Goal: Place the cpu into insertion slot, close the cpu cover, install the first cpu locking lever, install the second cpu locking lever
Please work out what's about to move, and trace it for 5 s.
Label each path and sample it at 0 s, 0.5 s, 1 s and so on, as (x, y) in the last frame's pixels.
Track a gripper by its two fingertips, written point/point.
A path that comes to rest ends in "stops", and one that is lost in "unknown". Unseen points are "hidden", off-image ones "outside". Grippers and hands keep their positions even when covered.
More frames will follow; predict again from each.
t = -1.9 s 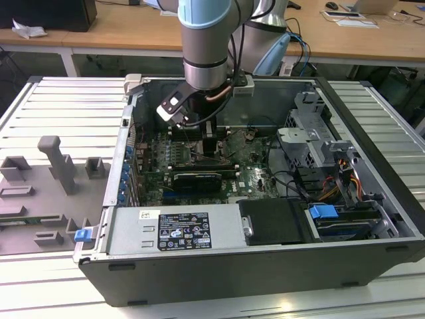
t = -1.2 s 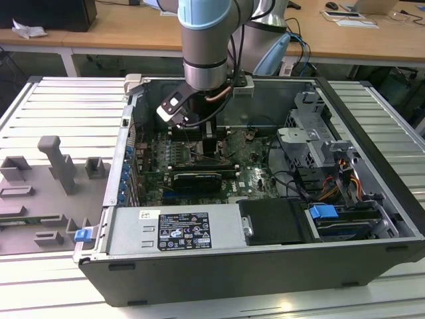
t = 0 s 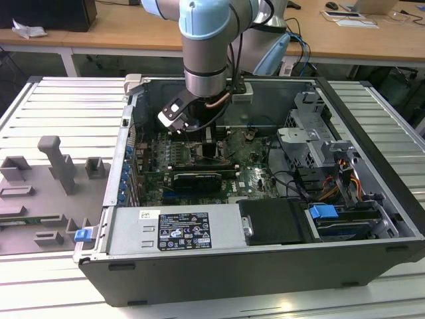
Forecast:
gripper: (209, 162)/(207, 148) (209, 162)/(207, 148) (209, 162)/(207, 146) (209, 160)/(207, 144) (209, 157)/(208, 145) (208, 151)/(208, 150) (208, 150)/(208, 150) (208, 150)/(208, 150) stops

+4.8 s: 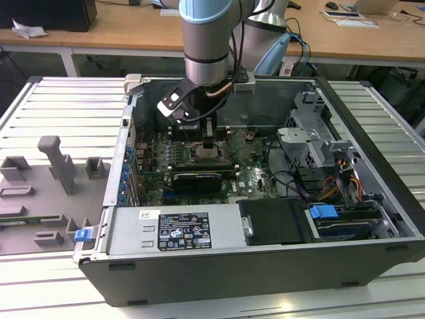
gripper: (209, 148)/(209, 148) (211, 144)/(211, 144) (212, 140)/(212, 140) (217, 140)/(216, 140) (217, 140)/(217, 140) (217, 138)/(217, 138) (219, 138)/(219, 138) (220, 136)/(220, 136) (229, 136)/(229, 136) (235, 134)/(235, 134) (244, 134)/(244, 134)

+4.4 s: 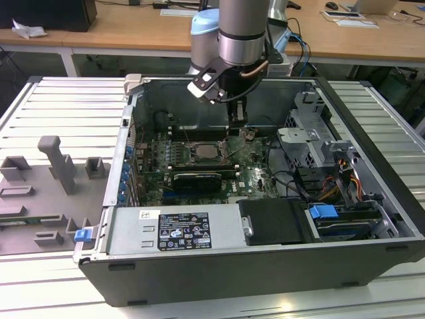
gripper: (234, 135)/(234, 135) (243, 134)/(243, 134) (248, 134)/(248, 134) (251, 134)/(251, 134) (252, 137)/(252, 137) (249, 138)/(249, 137) (248, 138)/(247, 137) (246, 138)/(246, 137) stops

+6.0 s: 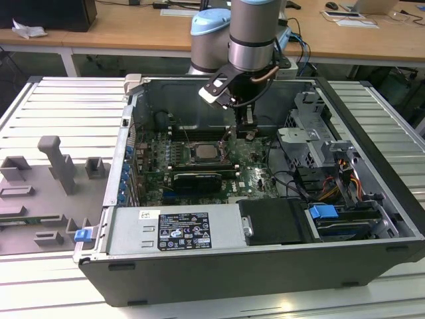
metal CPU socket cover: (226, 140) (225, 140) (224, 140) (224, 140) (223, 140) (222, 140) (222, 140) (213, 145) (207, 151) stops
gripper: (241, 138)/(241, 138) (240, 138)/(240, 138) (239, 138)/(239, 138) (238, 138)/(238, 138) (236, 138)/(236, 138) (234, 138)/(234, 138) (233, 138)/(232, 138) (227, 138)/(227, 138) (223, 139)/(223, 139) (215, 140)/(215, 139) (208, 140)/(208, 140)

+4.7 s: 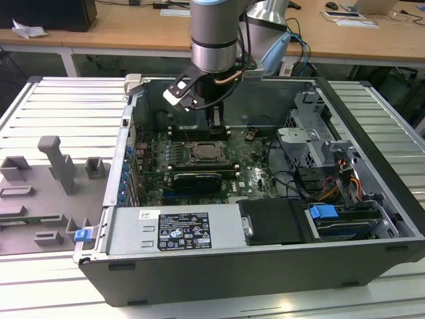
gripper: (213, 140)/(213, 139) (207, 140)/(207, 140) (206, 140)/(206, 139) (206, 138)/(206, 137) (206, 133)/(206, 133) (206, 132)/(206, 132) (201, 132)/(201, 132) stops

